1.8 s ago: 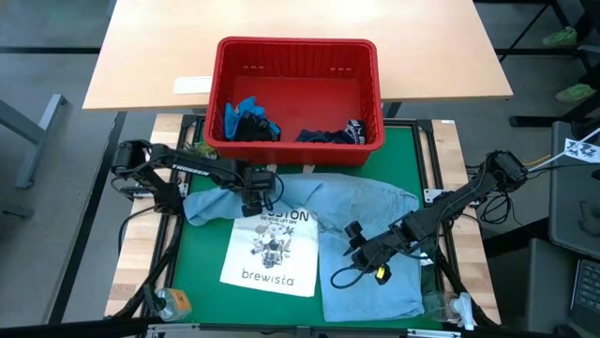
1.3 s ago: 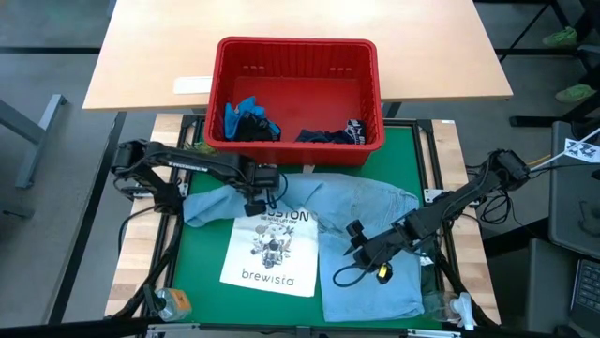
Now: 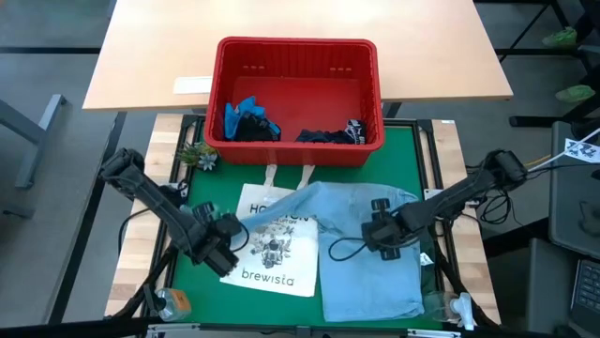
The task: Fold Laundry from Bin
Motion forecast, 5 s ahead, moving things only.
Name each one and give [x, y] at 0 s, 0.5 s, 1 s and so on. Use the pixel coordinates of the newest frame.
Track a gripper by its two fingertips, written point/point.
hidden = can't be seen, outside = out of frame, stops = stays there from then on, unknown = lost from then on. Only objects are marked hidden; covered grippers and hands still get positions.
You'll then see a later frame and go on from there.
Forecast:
light blue jeans: [337, 244] [331, 244] [325, 244] stops
robot's left gripper: [222, 234]/[222, 234] [235, 263]/[236, 265] [240, 251]/[243, 260] [221, 206]/[226, 213] [205, 192]/[211, 199] [190, 202]/[195, 209] [206, 209]/[210, 213] [205, 208]/[209, 211] [207, 203]/[211, 206] [206, 209]/[211, 212] [194, 204]/[199, 207]
robot's right gripper: [375, 236]/[373, 225] [393, 247]/[390, 237] stops

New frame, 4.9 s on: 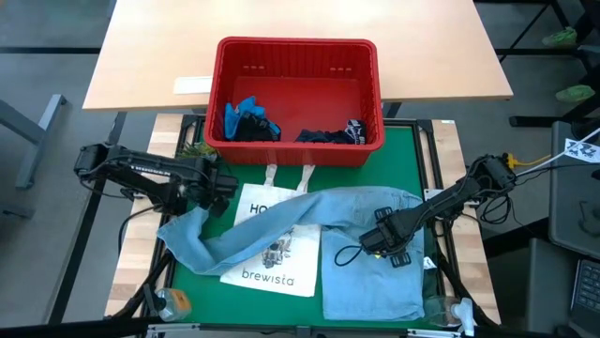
light blue jeans: [324, 244] [324, 244] [324, 244] [324, 244] [323, 244] [323, 244] [323, 244] [325, 243] [330, 240] [334, 237] [335, 233]
robot's left gripper: [197, 201]/[202, 204] [194, 207]/[199, 209] [202, 212]/[206, 216] [212, 206]/[215, 211] [202, 199]/[211, 209] [201, 202]/[208, 211] [205, 207]/[208, 211] [201, 203]/[201, 203] [227, 189]/[227, 189] [220, 155]/[220, 155] [190, 124]/[190, 124]
robot's right gripper: [390, 246]/[386, 236] [389, 245]/[385, 235] [388, 245]/[385, 235] [388, 245]/[384, 234] [388, 245]/[384, 234] [388, 245]/[384, 234] [387, 245]/[384, 235] [387, 245]/[384, 235] [385, 243]/[381, 232] [382, 242]/[379, 232] [374, 231]/[373, 221]

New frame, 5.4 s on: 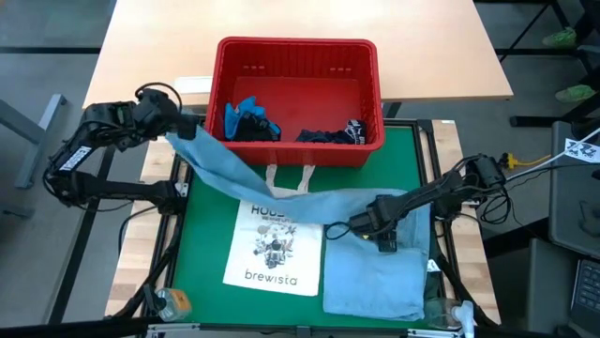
light blue jeans: [333, 229] [331, 227] [326, 220] [311, 212] [311, 216] [316, 219] [317, 217] [331, 222] [349, 230] stops
robot's left gripper: [177, 114]/[177, 114] [165, 104]/[165, 104] [149, 99]/[149, 99] [133, 105]/[133, 105] [152, 118]/[152, 118] [178, 140]/[178, 140] [191, 131]/[191, 131] [235, 138]/[235, 138] [286, 160]/[286, 160] [301, 187]/[302, 187] [301, 190]/[302, 190]
robot's right gripper: [387, 233]/[386, 223] [393, 235]/[392, 224] [396, 236]/[392, 227] [389, 234]/[385, 224] [364, 227]/[362, 217] [366, 232]/[363, 222] [351, 233]/[348, 223] [335, 216]/[332, 205] [316, 195]/[316, 184] [307, 192]/[308, 179] [304, 195]/[303, 182]

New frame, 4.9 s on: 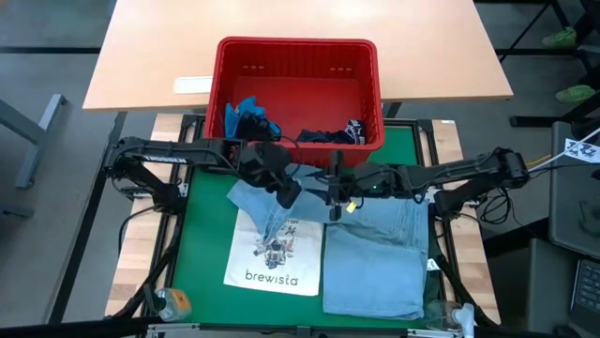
robot's left gripper: [301, 190]/[301, 191] [301, 196]/[302, 196] [300, 201]/[301, 203] [276, 226]/[277, 234] [251, 204]/[254, 213] [238, 204]/[241, 212] [229, 190]/[233, 196] [229, 186]/[234, 192] [234, 186]/[237, 189] [232, 193]/[233, 193] [228, 198]/[228, 198]
robot's right gripper: [305, 190]/[306, 177] [301, 196]/[301, 185] [298, 195]/[298, 193] [299, 187]/[299, 186] [308, 180]/[308, 180] [315, 178]/[315, 177] [318, 171]/[318, 171] [318, 172]/[318, 172] [321, 174]/[321, 173] [330, 178]/[328, 169] [338, 190]/[336, 180]

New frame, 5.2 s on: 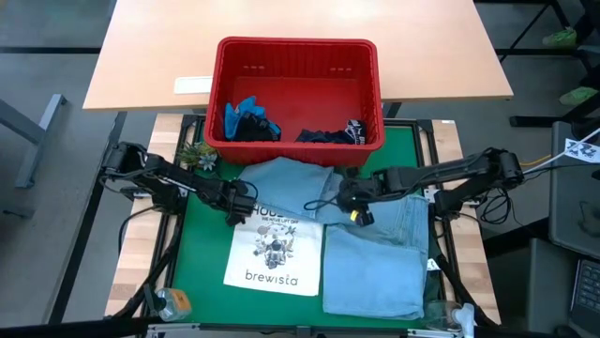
light blue jeans: [351, 230] [351, 230] [351, 230] [351, 231] [350, 235] [348, 242] stops
white printed tote bag: [277, 238] [277, 238] [277, 238] [277, 238] [279, 248] [279, 267] stops
robot's left gripper: [226, 201]/[226, 201] [221, 210]/[221, 210] [252, 203]/[252, 203] [271, 197]/[271, 197] [262, 219]/[262, 219] [264, 245]/[264, 245] [283, 229]/[283, 229] [286, 185]/[290, 192] [282, 186]/[285, 190] [282, 186]/[285, 190] [281, 191]/[284, 194]
robot's right gripper: [344, 203]/[341, 193] [349, 216]/[347, 206] [349, 217]/[346, 207] [349, 217]/[346, 207] [351, 225]/[346, 215] [347, 228]/[342, 219] [324, 210]/[320, 200] [324, 209]/[320, 199] [318, 206]/[314, 196] [315, 209]/[311, 200] [318, 208]/[318, 207]

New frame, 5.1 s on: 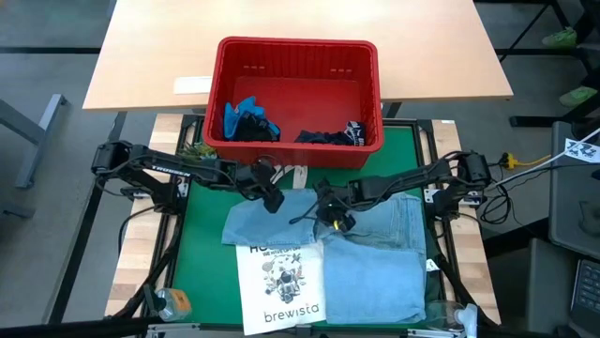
robot's left gripper: [279, 191]/[282, 193] [271, 192]/[274, 194] [274, 192]/[276, 194] [274, 194]/[276, 195] [274, 192]/[276, 194] [263, 194]/[265, 196] [246, 202]/[248, 204] [246, 203]/[248, 205] [267, 194]/[268, 196] [280, 183]/[286, 188] [262, 190]/[266, 194]
robot's right gripper: [320, 211]/[320, 209] [325, 209]/[324, 209] [323, 211]/[320, 208] [322, 204]/[314, 198] [321, 204]/[320, 203] [332, 212]/[331, 211] [334, 222]/[334, 222] stops

